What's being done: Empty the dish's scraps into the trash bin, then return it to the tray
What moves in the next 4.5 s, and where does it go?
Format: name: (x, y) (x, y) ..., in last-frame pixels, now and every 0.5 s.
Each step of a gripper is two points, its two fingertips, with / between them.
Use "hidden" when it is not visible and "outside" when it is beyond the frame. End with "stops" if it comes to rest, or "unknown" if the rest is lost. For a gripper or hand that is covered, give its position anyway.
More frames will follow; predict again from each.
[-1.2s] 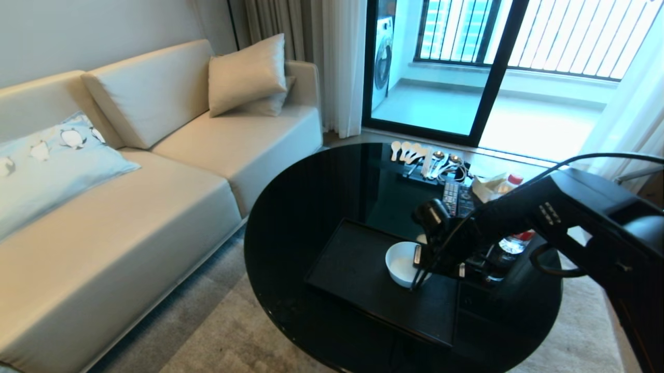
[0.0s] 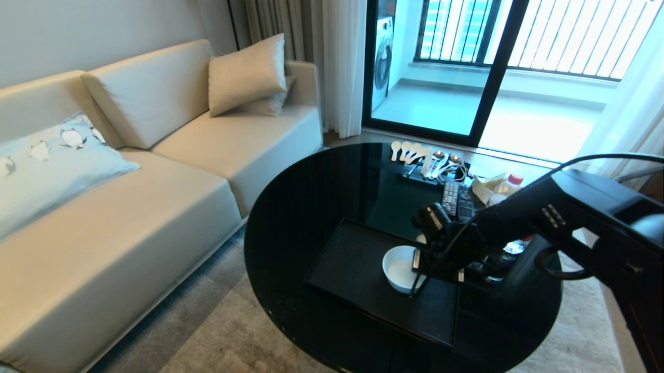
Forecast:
robot's right gripper: (426, 274)/(428, 274) (416, 273)/(439, 279) (410, 252)/(445, 260) (419, 232)/(458, 238) (464, 229)/(465, 229) (576, 241)/(578, 241) outside outside outside outside

